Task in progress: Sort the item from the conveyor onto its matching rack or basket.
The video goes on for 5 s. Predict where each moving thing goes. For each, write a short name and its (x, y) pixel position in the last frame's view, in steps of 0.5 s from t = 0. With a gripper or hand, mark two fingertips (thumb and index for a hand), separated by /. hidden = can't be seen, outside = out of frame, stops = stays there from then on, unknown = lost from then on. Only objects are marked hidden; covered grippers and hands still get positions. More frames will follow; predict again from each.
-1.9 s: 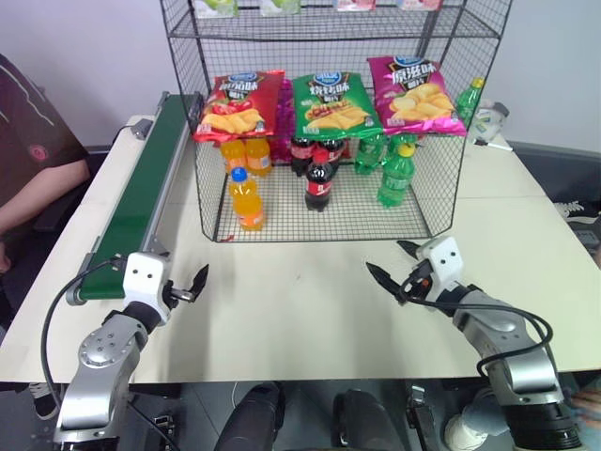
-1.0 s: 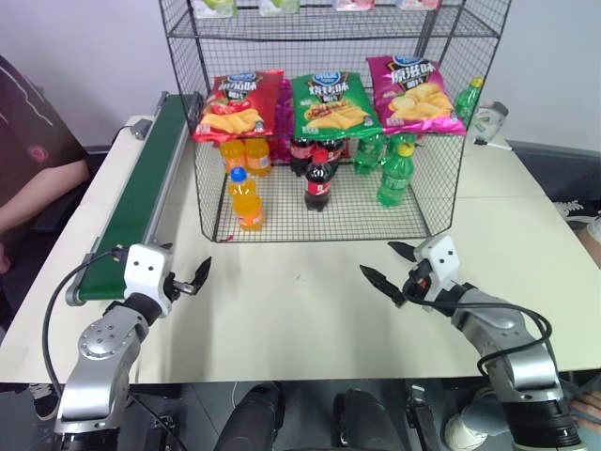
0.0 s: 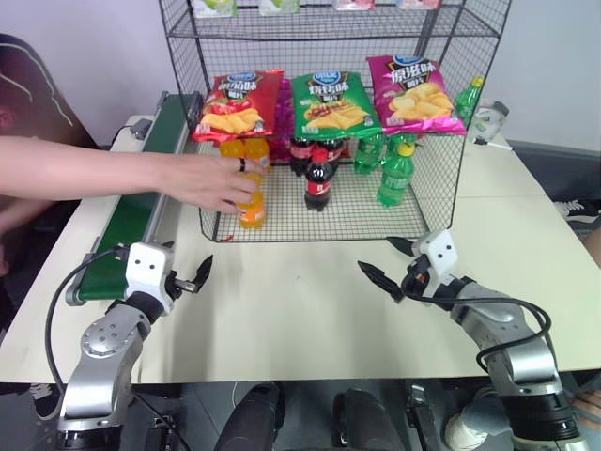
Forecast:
orange soda bottle with blue cap: (249, 199) (247, 199) (230, 201) (149, 163) (129, 100) (157, 80) (163, 83) (157, 93) (150, 104) (145, 115) (139, 127)
left gripper: (174, 241)/(213, 255) (174, 241)/(213, 255) (174, 242)/(212, 255) (173, 242)/(211, 255) (161, 241)/(202, 251) (110, 234)/(165, 236) (59, 236)/(123, 232) (60, 242)/(124, 237) (69, 252)/(129, 246) stops
right gripper: (357, 260)/(385, 238) (358, 260)/(386, 239) (356, 261)/(384, 238) (355, 260)/(383, 237) (353, 256)/(381, 233) (352, 254)/(379, 230) (345, 253)/(373, 229) (341, 256)/(367, 230) (340, 256)/(366, 230) (333, 264)/(358, 237) (321, 269)/(345, 239)
human hand on the left: (240, 172)/(266, 173) (244, 183)/(273, 194) (221, 191)/(253, 205) (132, 151)/(154, 180) (124, 92)/(146, 102) (150, 78)/(170, 75) (148, 90)/(168, 86) outside outside outside outside

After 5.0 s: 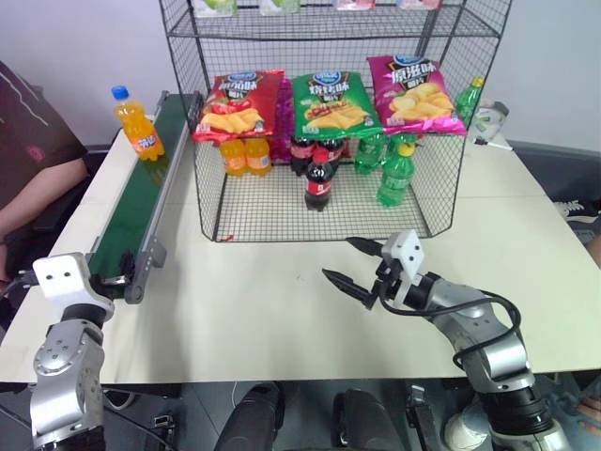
orange soda bottle with blue cap: (139, 127) (131, 141) (124, 154) (117, 169) (107, 186) (96, 205) (86, 222) (80, 236) (94, 221) (197, 200) (251, 193)
left gripper: (70, 256)/(129, 249) (73, 252)/(132, 245) (75, 251)/(133, 245) (75, 250)/(133, 244) (68, 245)/(128, 239) (59, 239)/(116, 231) (61, 233)/(110, 225) (57, 232)/(101, 221) (68, 215)/(111, 205) (176, 190)/(218, 190) (236, 182)/(266, 183)
right gripper: (321, 269)/(345, 239) (309, 268)/(330, 236) (307, 267)/(329, 234) (306, 265)/(329, 233) (304, 266)/(327, 233) (302, 269)/(325, 235) (299, 272)/(320, 238) (297, 272)/(318, 239) (297, 274)/(318, 239) (319, 257)/(343, 225) (325, 256)/(349, 224)

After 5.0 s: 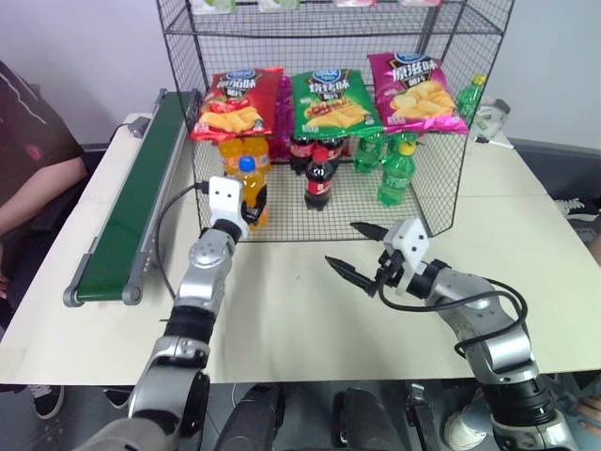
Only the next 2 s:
left gripper: (236, 182)/(266, 183) (232, 185)/(262, 186) (221, 181)/(257, 184) (185, 194)/(229, 199) (135, 224)/(185, 226)

